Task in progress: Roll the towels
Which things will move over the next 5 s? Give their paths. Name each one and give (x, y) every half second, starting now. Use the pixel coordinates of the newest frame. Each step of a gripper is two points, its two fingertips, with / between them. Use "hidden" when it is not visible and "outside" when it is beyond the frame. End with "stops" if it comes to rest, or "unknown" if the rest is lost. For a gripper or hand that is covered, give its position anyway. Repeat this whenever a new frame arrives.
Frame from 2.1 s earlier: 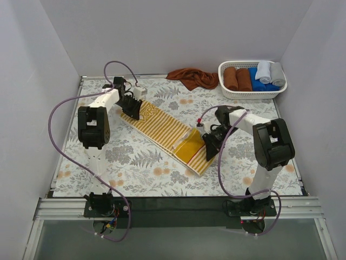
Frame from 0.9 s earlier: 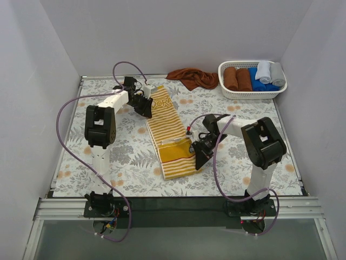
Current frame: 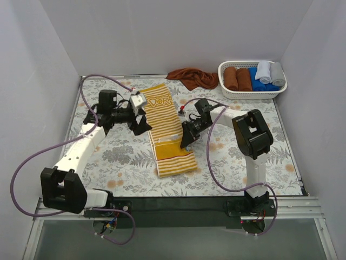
robot's left gripper: (147, 114)/(153, 127) (173, 154)/(170, 171) (175, 167)/(174, 171) (175, 172)/(175, 173) (174, 158)/(173, 160) (169, 155)/(169, 158) (170, 154)/(170, 157) (170, 153)/(169, 156) (166, 150)/(165, 156) (155, 146)/(155, 157) (171, 150)/(167, 170)
robot's right gripper: (180, 147)/(181, 146) (180, 148)/(181, 147) (180, 148)/(181, 148) (183, 152)/(184, 151) (181, 153)/(182, 153) (183, 151)/(186, 148) (190, 139)/(196, 135) (185, 150)/(189, 147) (185, 154)/(185, 154) stops

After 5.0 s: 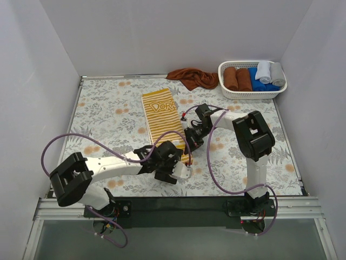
yellow striped towel: (167, 130) (166, 130) (166, 131) (167, 132) (166, 131) (166, 131) (165, 134) stops
robot's left gripper: (171, 153)/(167, 173) (170, 157)/(168, 165) (168, 163)/(168, 165) (168, 162)/(168, 163) (167, 162)/(167, 162) (165, 159)/(164, 161) (143, 138)/(144, 149) (151, 149)/(149, 170) (166, 165)/(161, 177) (166, 161)/(165, 165) (166, 161)/(165, 163)
robot's right gripper: (184, 154)/(185, 154) (185, 154)/(185, 154) (198, 138)/(205, 135) (196, 153)/(199, 140) (177, 167)/(176, 151) (176, 160)/(176, 158) (175, 164)/(175, 163) (173, 168)/(173, 168) (172, 168)/(173, 168) (178, 153)/(180, 153) (198, 130)/(201, 124)

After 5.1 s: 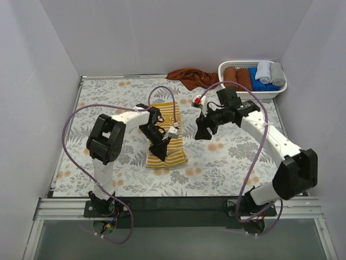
yellow striped towel: (166, 136) (166, 136) (166, 136) (168, 139) (169, 142) (171, 144) (171, 144) (171, 144) (169, 142) (168, 141) (165, 145)
robot's left gripper: (166, 160)/(165, 161) (166, 159)/(165, 160) (166, 157)/(165, 159) (157, 145)/(156, 150) (145, 138)/(146, 152) (166, 157)/(162, 173) (165, 162)/(163, 166) (166, 159)/(165, 163) (166, 156)/(165, 159) (164, 155)/(163, 156) (164, 153)/(163, 155)
robot's right gripper: (194, 138)/(197, 129) (176, 162)/(176, 145) (175, 161)/(174, 155) (177, 161)/(177, 158) (177, 167)/(176, 166) (175, 168)/(175, 168) (175, 167)/(176, 167) (192, 134)/(195, 130) (197, 143)/(201, 133) (179, 158)/(180, 141) (176, 155)/(176, 153)

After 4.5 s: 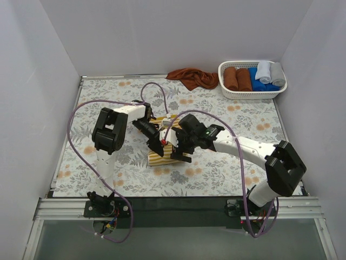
yellow striped towel: (168, 141) (165, 145) (163, 148) (161, 150) (161, 154) (162, 155) (161, 154) (161, 153) (161, 152) (160, 153) (160, 155)
robot's left gripper: (164, 155)/(163, 156) (164, 153)/(163, 155) (145, 129)/(146, 137) (141, 134)/(144, 152) (160, 153)/(155, 174) (158, 164)/(157, 170) (157, 163)/(156, 168) (158, 161)/(157, 164) (157, 157)/(156, 159) (157, 156)/(156, 158) (151, 145)/(150, 151)
robot's right gripper: (178, 159)/(179, 142) (176, 155)/(176, 153) (174, 161)/(174, 160) (171, 164)/(171, 163) (169, 167)/(170, 167) (170, 166)/(171, 167) (172, 155)/(177, 157) (192, 129)/(197, 123) (178, 157)/(179, 140) (168, 162)/(166, 150) (167, 157)/(166, 155)

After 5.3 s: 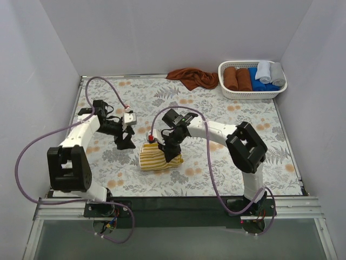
yellow striped towel: (160, 157) (162, 159) (164, 161) (165, 160) (164, 158) (164, 157) (164, 156) (164, 155) (175, 146) (199, 122) (226, 94)
robot's left gripper: (135, 134)/(136, 147) (150, 150)/(147, 169) (158, 160)/(156, 166) (160, 159)/(158, 164) (160, 156)/(159, 159) (159, 155)/(159, 157) (160, 155)/(159, 156) (159, 153)/(158, 155) (138, 112)/(143, 124) (134, 108)/(145, 120) (140, 110)/(150, 123)
robot's right gripper: (167, 161)/(167, 159) (166, 162)/(166, 161) (168, 163)/(168, 163) (191, 134)/(194, 129) (185, 156)/(188, 140) (173, 164)/(173, 144) (173, 164)/(171, 147) (170, 154)/(170, 151) (180, 148)/(180, 145) (206, 117)/(208, 116) (260, 74)/(263, 74)

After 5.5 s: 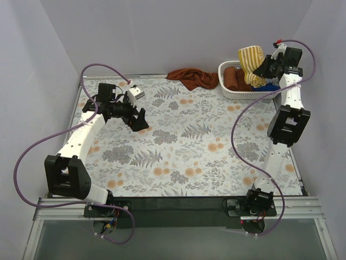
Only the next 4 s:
yellow striped towel: (252, 66) (251, 68) (249, 71) stops
robot's left gripper: (139, 114)/(149, 126) (137, 115)/(148, 128) (136, 115)/(147, 128) (131, 107)/(145, 119) (126, 104)/(141, 119) (125, 107)/(138, 123) (125, 111)/(138, 126) (128, 113)/(141, 128) (124, 107)/(139, 121)
robot's right gripper: (255, 72)/(259, 73) (252, 78)/(255, 79) (247, 76)/(260, 79) (252, 63)/(269, 65) (235, 95)/(252, 88) (210, 100)/(221, 89) (205, 102)/(211, 91) (203, 86)/(208, 76) (202, 92)/(203, 90)

